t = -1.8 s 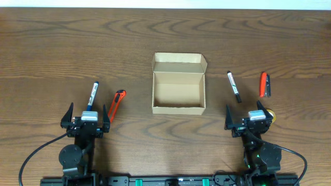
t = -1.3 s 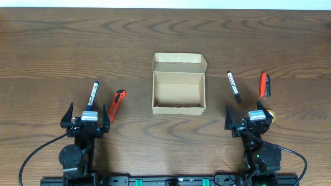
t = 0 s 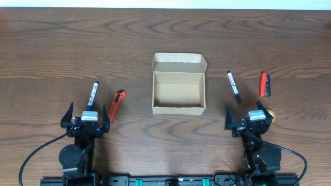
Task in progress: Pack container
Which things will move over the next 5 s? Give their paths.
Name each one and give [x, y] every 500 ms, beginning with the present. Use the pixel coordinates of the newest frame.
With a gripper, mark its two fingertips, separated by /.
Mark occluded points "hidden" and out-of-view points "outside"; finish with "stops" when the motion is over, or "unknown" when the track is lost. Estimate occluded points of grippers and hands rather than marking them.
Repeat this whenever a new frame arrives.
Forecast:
robot's right gripper: [227, 106]/[256, 101] [228, 104]/[254, 103] [233, 104]/[264, 99] [248, 85]/[278, 79] [238, 74]/[262, 65] [230, 86]/[250, 74] [227, 93]/[246, 84] [227, 96]/[248, 89] [221, 93]/[241, 87] [221, 92]/[241, 85] [223, 91]/[238, 86]

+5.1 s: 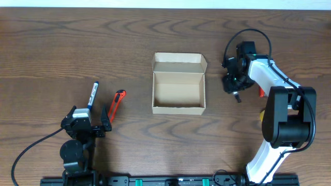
black-capped white marker: [233, 87] [230, 86] [227, 62] [196, 77] [184, 86] [181, 90] [179, 94] stops
robot's right gripper: [226, 89]/[234, 87] [229, 85]/[229, 85] [226, 66]/[226, 66] [192, 76]/[192, 76] [183, 86]/[183, 86] [181, 94]/[181, 94] [179, 98]/[179, 92] [179, 95]/[179, 84] [222, 44]/[246, 30] [266, 71]/[295, 72] [261, 89]/[287, 84]

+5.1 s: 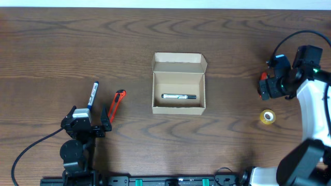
red stapler: [265, 85] [265, 85] [265, 85] [265, 85] [265, 85] [265, 85] [266, 84] [253, 70] [204, 59] [187, 79] [183, 91]
robot's right gripper: [260, 90]/[285, 84] [255, 90]/[279, 89] [258, 88]/[280, 89] [255, 88]/[276, 90] [256, 87]/[275, 89] [257, 89]/[276, 90] [266, 88]/[267, 88] [251, 79]/[252, 80] [203, 66]/[203, 65] [188, 81]/[188, 80] [186, 93]/[186, 93]

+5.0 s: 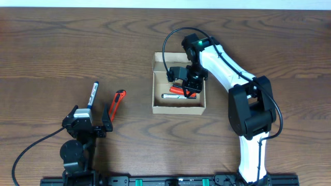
yellow tape roll: hidden hidden hidden [268, 117] [268, 117] hidden hidden [268, 117] [267, 117] [265, 115] [264, 100]
robot's right gripper: [186, 93]/[186, 93] [184, 97]/[186, 89] [192, 50]/[200, 33] [265, 52]/[285, 52] [257, 97]/[272, 103] [251, 107]/[265, 116] [253, 111]/[267, 121] [256, 105]/[271, 114] [254, 109]/[268, 117] [258, 111]/[264, 115] [260, 103]/[260, 103]

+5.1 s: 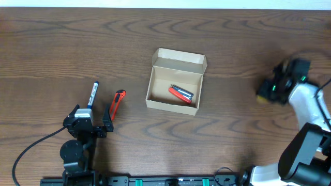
yellow tape roll: [264, 96] [236, 93] [208, 90] [179, 87] [180, 91] hidden [184, 84] stops
robot's left gripper: [80, 105]/[107, 107] [80, 105]/[107, 107] [80, 105]/[107, 107] [80, 105]/[107, 107] [80, 105]/[107, 107] [80, 105]/[107, 107] [82, 120]/[107, 117] [71, 101]/[100, 98] [80, 82]/[107, 81] [102, 79]/[124, 84] [106, 94]/[129, 100]
robot's right gripper: [259, 88]/[259, 88] [208, 54]/[208, 54] [180, 81]/[180, 81] [181, 91]/[181, 91] [182, 96]/[181, 92] [185, 99]/[185, 85] [186, 69]/[194, 48] [260, 32]/[291, 26] [301, 37]/outside [297, 41]/[327, 47] [289, 55]/[318, 62]

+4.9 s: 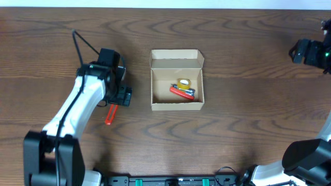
red utility knife: [115, 107] [115, 107] [115, 107] [116, 107] [117, 107] [120, 86] [151, 52] [168, 70] [180, 84] [176, 81] [175, 89]
robot's left gripper: [107, 95]/[129, 100] [107, 96]/[129, 101] [105, 107]/[128, 112] [108, 111]/[125, 114] [117, 112]/[118, 113] [120, 91]/[121, 91] [148, 57]/[149, 58] [185, 84]/[185, 86] [175, 82]/[175, 83] [174, 82]/[174, 83] [173, 90]/[173, 91]
robot's right gripper: [291, 52]/[320, 59] [287, 61]/[315, 68] stops

